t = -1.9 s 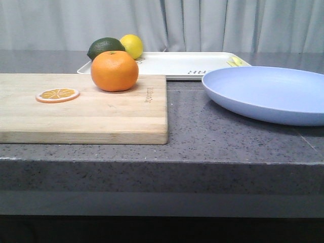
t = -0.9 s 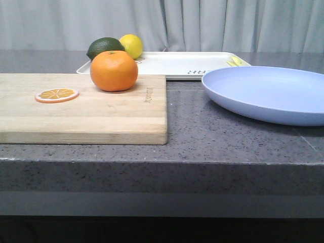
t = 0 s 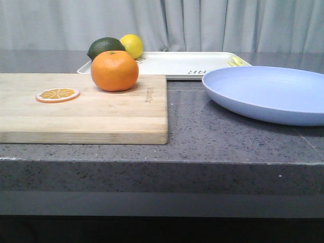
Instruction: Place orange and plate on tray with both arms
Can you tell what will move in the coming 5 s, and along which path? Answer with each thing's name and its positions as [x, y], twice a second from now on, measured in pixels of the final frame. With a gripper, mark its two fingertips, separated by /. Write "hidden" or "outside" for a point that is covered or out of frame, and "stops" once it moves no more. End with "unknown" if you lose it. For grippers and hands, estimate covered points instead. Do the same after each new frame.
whole orange: [115, 71] [115, 71] [115, 71] [115, 71] [115, 72] [136, 60] [171, 38] [247, 67] [268, 79] [275, 83] [275, 83]
left gripper: outside outside [23, 11]/[82, 10] [65, 27]/[116, 35] [98, 57]/[144, 73] [118, 58]/[167, 77] [151, 37]/[203, 55] [226, 66]/[281, 84] [247, 65]/[304, 80] [255, 59]/[313, 70] outside

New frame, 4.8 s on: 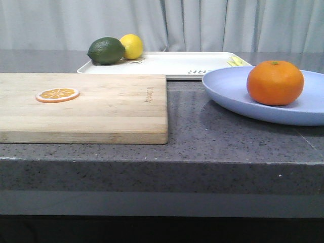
whole orange: [275, 83] [275, 83] [275, 83] [275, 83] [275, 83] [275, 83] [274, 83] [275, 83] [276, 83] [277, 82] [257, 54]
light blue plate: [279, 95] [279, 95] [279, 95] [279, 95] [279, 95] [279, 95] [277, 94] [278, 94] [279, 94] [279, 93] [260, 66]

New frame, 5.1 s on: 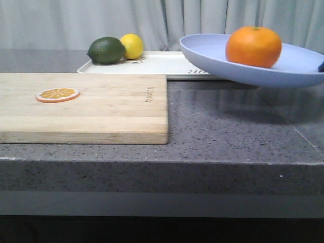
whole orange: [254, 48] [207, 42] [178, 42] [176, 49] [175, 53] stops
light blue plate: [257, 60] [211, 52] [182, 50] [180, 55] [180, 59] stops
right gripper: [319, 70]/[323, 79] [262, 57]/[267, 64] [227, 51]/[231, 57] [223, 57]/[227, 63] [219, 58]/[227, 64] outside outside outside outside outside outside

